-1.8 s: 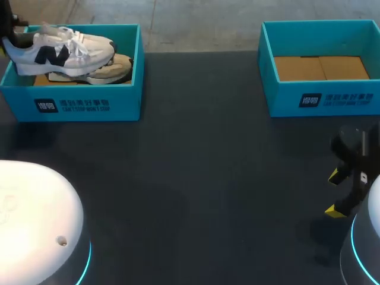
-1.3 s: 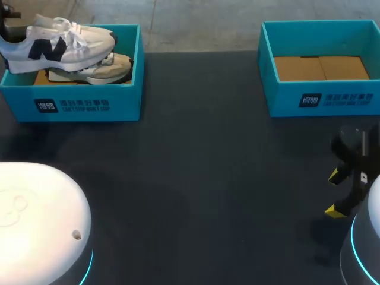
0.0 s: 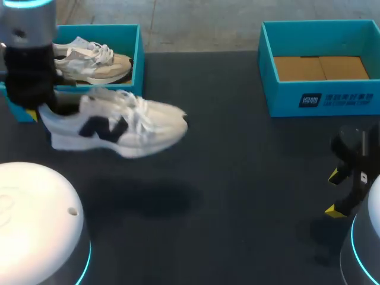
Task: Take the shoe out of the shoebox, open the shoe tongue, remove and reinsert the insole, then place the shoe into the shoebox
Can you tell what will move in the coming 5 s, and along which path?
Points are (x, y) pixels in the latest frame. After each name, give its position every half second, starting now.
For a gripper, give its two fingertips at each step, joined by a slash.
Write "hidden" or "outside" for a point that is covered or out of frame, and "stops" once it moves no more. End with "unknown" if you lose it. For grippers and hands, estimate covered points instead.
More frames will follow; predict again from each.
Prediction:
white sneaker with black logo: (113, 123) (147, 153) (166, 171) (185, 188) (202, 198) (214, 199) (218, 199) stops
robot's left gripper: (43, 114)/(36, 113) (75, 144)/(69, 143) (102, 168)/(96, 168) (123, 186)/(118, 186) (140, 194)/(134, 194) (157, 194)/(152, 195) (163, 193)/(158, 193) (174, 192)/(151, 192) (173, 174)/(139, 181) (158, 159)/(123, 170) (155, 155)/(120, 170)

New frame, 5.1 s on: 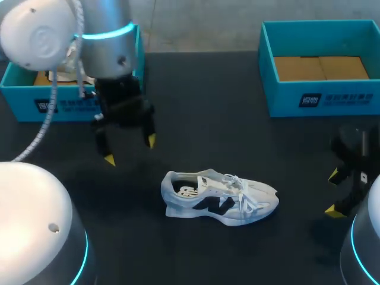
robot's left gripper: (149, 149)/(116, 165) (116, 143)/(89, 164) (111, 154)/(93, 180) (115, 161)/(103, 189) (116, 171)/(103, 198) (116, 170)/(103, 197) (116, 170)/(103, 197) (121, 174)/(112, 202) (126, 175)/(119, 201) (135, 175)/(129, 200) (150, 178)/(145, 205)

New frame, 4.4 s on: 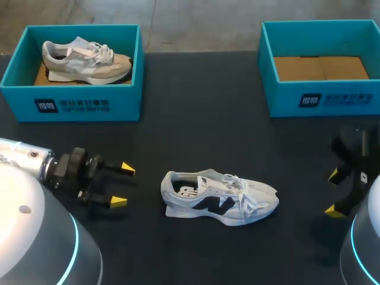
robot's left gripper: (133, 174)/(126, 200) (148, 179)/(142, 205) (158, 180)/(153, 206) (165, 180)/(162, 206) (172, 182)/(168, 207) (177, 183)/(173, 208) (184, 184)/(181, 209) (190, 185)/(187, 210) stops
robot's right gripper: (330, 214)/(332, 185) (330, 214)/(332, 185) (330, 214)/(332, 185) (330, 214)/(332, 185) (330, 214)/(332, 185) (330, 214)/(332, 185) (330, 214)/(332, 185) (330, 214)/(332, 185) (330, 214)/(332, 185) (330, 214)/(332, 185) (321, 203)/(329, 174)

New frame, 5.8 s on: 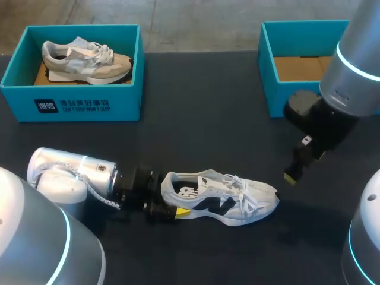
robot's right gripper: (291, 181)/(313, 160) (265, 189)/(297, 172) (224, 183)/(262, 175) (197, 181)/(234, 176) (183, 181)/(219, 176) (189, 180)/(223, 171) (189, 185)/(221, 177) (195, 191)/(226, 182) (206, 189)/(236, 180) (215, 185)/(247, 178) (218, 184)/(242, 181)

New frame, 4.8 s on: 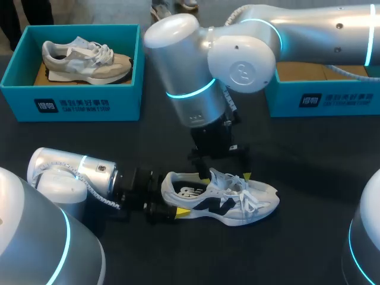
robot's right gripper: (214, 185)/(246, 181) (220, 185)/(240, 183) (229, 185)/(230, 185) (245, 179)/(246, 179) (260, 181)/(261, 181) (264, 185)/(266, 185) (260, 179)/(281, 179) (244, 176)/(269, 162) (232, 178)/(238, 164) (222, 174)/(222, 174) (212, 173)/(212, 173)

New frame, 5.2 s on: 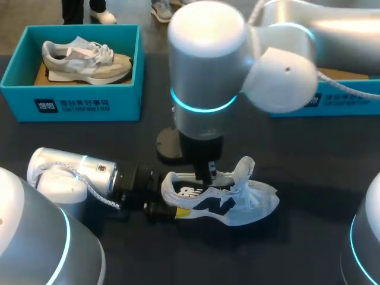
robot's right gripper: (202, 179)/(202, 179) (188, 181)/(188, 181) (188, 186)/(188, 186) (193, 188)/(193, 188) (204, 190)/(204, 190) (212, 192)/(212, 192) (218, 195)/(219, 187) (216, 197)/(217, 190) (216, 200)/(216, 194) (215, 206)/(215, 204) (213, 207)/(213, 206)

